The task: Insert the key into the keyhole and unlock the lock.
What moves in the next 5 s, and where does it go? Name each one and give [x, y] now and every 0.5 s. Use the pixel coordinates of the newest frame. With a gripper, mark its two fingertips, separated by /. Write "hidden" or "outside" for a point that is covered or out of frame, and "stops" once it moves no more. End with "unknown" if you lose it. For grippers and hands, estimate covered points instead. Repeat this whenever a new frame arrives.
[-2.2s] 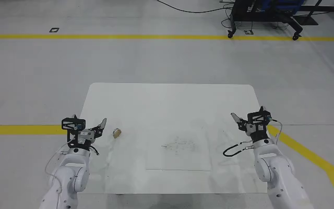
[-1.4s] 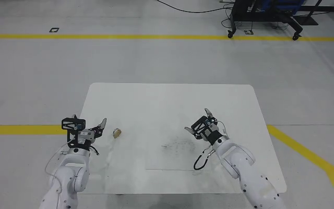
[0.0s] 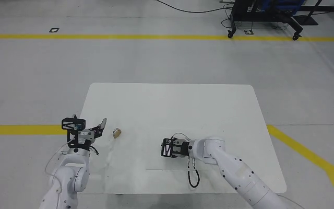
small silver key: [164, 146] [166, 143] [168, 141] [170, 138] [171, 136] [169, 133] [169, 130] [169, 125] [161, 124] [158, 123] [160, 121]
white paper sheet: [178, 150] [179, 149] [180, 149] [182, 148] [185, 147] stops
robot's left gripper: [76, 116]/[109, 120] [76, 116]/[109, 120] [76, 115]/[111, 119] [123, 106]/[150, 127] [142, 115]/[160, 138] [124, 102]/[151, 119] [125, 99]/[151, 110] [134, 100]/[142, 111] [145, 106]/[143, 125] [154, 112]/[154, 125] [158, 116]/[158, 119]
robot's right gripper: [162, 148]/[162, 145] [164, 142]/[164, 141] [165, 140]/[165, 140] [169, 139]/[169, 139] [171, 136]/[171, 136] [168, 132]/[168, 132] [171, 126]/[171, 126] [173, 123]/[173, 122] [165, 121]/[165, 120] [160, 118]/[160, 118] [160, 117]/[160, 117]

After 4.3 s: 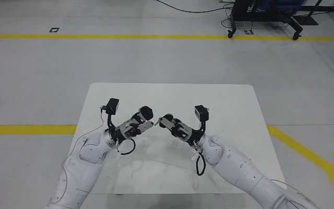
small silver key: [157, 123] [159, 122] [161, 121] [163, 119] [162, 119] [148, 107] [161, 125] [165, 135] [165, 135] [168, 134] [177, 127]
robot's left gripper: [151, 110]/[150, 126] [157, 114]/[158, 123] [159, 116]/[159, 120] [161, 118]/[161, 122] [160, 119]/[160, 119] [146, 107]/[146, 107] [160, 125]/[160, 125] [164, 135]/[164, 135] [165, 135]/[165, 135] [165, 133]/[165, 134] [160, 124]/[163, 146]
robot's right gripper: [161, 119]/[161, 119] [159, 117]/[159, 117] [161, 116]/[161, 116] [165, 116]/[165, 116] [163, 118]/[163, 117] [166, 129]/[164, 111] [168, 138]/[169, 116] [168, 142]/[168, 129] [167, 140]/[167, 130] [166, 136]/[166, 136] [180, 128]/[180, 128]

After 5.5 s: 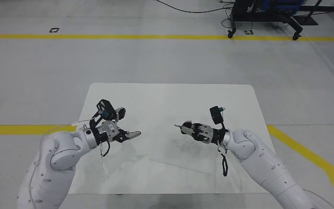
small silver key: [179, 126] [179, 126] [179, 126] [179, 126] [179, 126] [179, 126] [178, 126] [173, 123] [164, 124] [160, 125] [159, 124]
brass padlock: hidden [117, 133] [117, 133] [117, 133] [116, 133] [117, 134] [131, 122] [144, 121] [148, 117] [151, 118] [152, 114]
robot's left gripper: [125, 111]/[141, 136] [107, 124]/[128, 144] [108, 127]/[125, 140] [114, 128]/[123, 135] [118, 131]/[118, 131] [116, 131]/[117, 131] [128, 118]/[128, 118] [149, 113]/[149, 113] [151, 113]/[151, 113] [152, 111]/[152, 111] [158, 108]/[158, 108]
robot's right gripper: [180, 128]/[180, 128] [180, 128]/[180, 128] [180, 128]/[180, 128] [180, 128]/[180, 128] [180, 128]/[180, 128] [180, 128]/[180, 128] [180, 128]/[180, 128] [173, 125]/[173, 125] [169, 125]/[169, 125] [163, 126]/[163, 126] [157, 127]/[157, 127]

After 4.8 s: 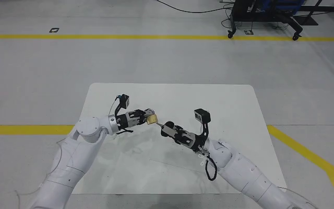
small silver key: [160, 124] [158, 124] [158, 124] [159, 123] [162, 120] [162, 119] [162, 119] [162, 118] [163, 117] [163, 116] [161, 113]
brass padlock: [151, 117] [154, 109] [156, 110] [158, 111] [158, 110] [158, 110] [158, 111] [158, 110] [160, 111] [160, 111] [158, 109]
robot's left gripper: [155, 112]/[155, 112] [156, 104]/[156, 104] [158, 105]/[158, 105] [160, 106]/[160, 106] [160, 106]/[160, 106] [159, 104]/[159, 104] [161, 106]/[161, 106] [160, 106]/[160, 105] [161, 107]/[161, 106] [162, 108]/[162, 108] [159, 106]/[160, 105]
robot's right gripper: [162, 127]/[162, 127] [160, 127]/[160, 127] [160, 127]/[160, 127] [160, 127]/[160, 127] [163, 121]/[163, 121] [162, 121]/[162, 121] [162, 119]/[162, 120] [163, 119]/[163, 119] [163, 118]/[163, 118] [163, 116]/[163, 116] [161, 114]/[169, 124]

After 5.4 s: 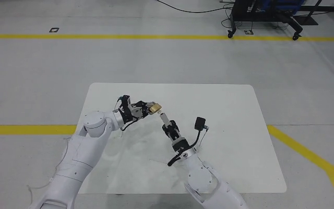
small silver key: [158, 111] [159, 115] [160, 118] [160, 116] [157, 112] [159, 115] [159, 116] [160, 116] [162, 115] [165, 114] [169, 129]
brass padlock: [154, 108] [156, 112] [157, 114] [157, 113] [156, 107] [157, 109] [158, 109] [159, 110] [160, 109] [161, 109] [165, 124]
robot's left gripper: [156, 104]/[156, 104] [160, 112]/[160, 111] [161, 112]/[161, 112] [161, 111]/[161, 110] [159, 102]/[159, 102] [161, 104]/[161, 104] [161, 104]/[161, 104] [163, 105]/[163, 105] [164, 106]/[164, 106] [163, 104]/[163, 104] [167, 110]/[167, 110]
robot's right gripper: [162, 114]/[167, 123] [161, 120]/[162, 121] [161, 115]/[161, 115] [162, 113]/[162, 113] [159, 120]/[157, 125] [160, 117]/[155, 124] [158, 118]/[158, 119] [160, 116]/[160, 116] [162, 116]/[162, 116] [168, 114]/[167, 115] [218, 112]/[192, 124]

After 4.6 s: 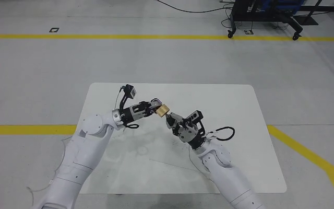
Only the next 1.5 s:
small silver key: [166, 114] [169, 132] [172, 147] [171, 148]
brass padlock: [161, 109] [166, 127] [169, 142] [169, 143]
robot's left gripper: [162, 102]/[162, 102] [170, 118]/[170, 118] [170, 138]/[170, 138] [162, 132]/[176, 137]
robot's right gripper: [172, 111]/[166, 116] [228, 114]/[200, 124] stops

